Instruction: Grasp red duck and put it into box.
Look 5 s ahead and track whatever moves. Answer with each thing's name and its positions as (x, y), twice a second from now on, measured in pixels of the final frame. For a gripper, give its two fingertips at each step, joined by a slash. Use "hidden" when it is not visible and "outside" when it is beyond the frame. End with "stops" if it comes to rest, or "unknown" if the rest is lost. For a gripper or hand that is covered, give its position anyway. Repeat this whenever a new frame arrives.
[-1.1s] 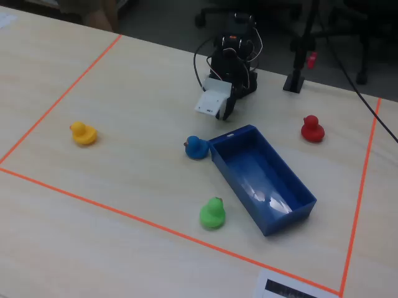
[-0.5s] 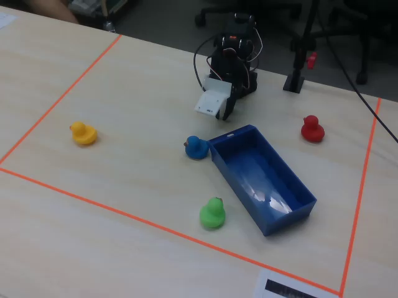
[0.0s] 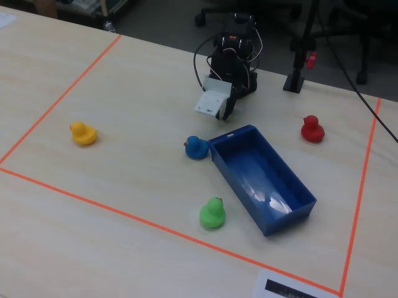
red rubber duck: (313, 130) (313, 130) (313, 130) (313, 130) (313, 130) (313, 130) (313, 130) (313, 130) (312, 130) (303, 130) (273, 136)
gripper: (219, 120)/(221, 120) (219, 120)/(221, 120) (219, 120)/(221, 120) (219, 120)/(221, 120) (212, 105)/(219, 107) (253, 95)/(272, 97) (293, 107)/(318, 107) (299, 120)/(323, 120) (300, 125)/(323, 125) (302, 127)/(306, 127) (272, 119)/(276, 119)

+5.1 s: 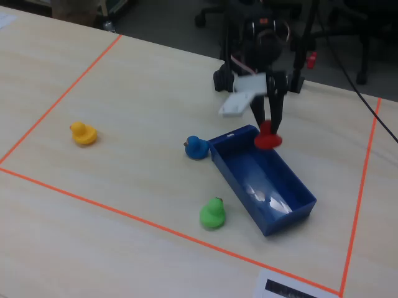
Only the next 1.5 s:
red rubber duck: (267, 137) (262, 181) (264, 178) (264, 183)
gripper: (266, 137)/(270, 137) (258, 156)/(277, 161) (202, 72)/(202, 72) (202, 97)/(202, 97)

